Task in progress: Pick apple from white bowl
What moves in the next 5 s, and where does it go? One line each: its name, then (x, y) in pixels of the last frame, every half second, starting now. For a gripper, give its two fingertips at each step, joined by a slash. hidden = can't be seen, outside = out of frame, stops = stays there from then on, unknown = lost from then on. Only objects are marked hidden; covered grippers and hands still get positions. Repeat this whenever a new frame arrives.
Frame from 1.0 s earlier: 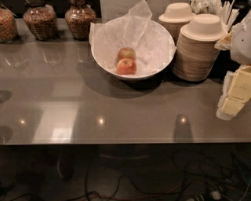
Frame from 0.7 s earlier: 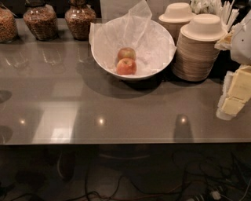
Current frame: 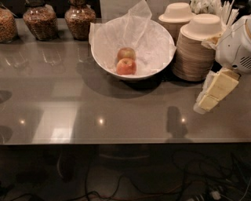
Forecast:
robot gripper with yellow fingers: (198, 111)/(202, 43) (174, 96)/(185, 35) (155, 83)/(168, 29) (143, 77)/(156, 26) (142, 76)/(158, 26) (136, 66)/(150, 33) (134, 56)/(140, 42) (129, 63)/(138, 46) (124, 71)/(135, 50) (121, 71)/(133, 53) (120, 73)/(131, 55)

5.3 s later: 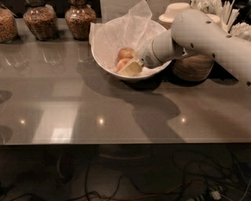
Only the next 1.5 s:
robot gripper with yellow fingers: (119, 74)/(131, 56) (120, 74)/(130, 59) (121, 74)/(130, 60) (124, 73)/(132, 59)

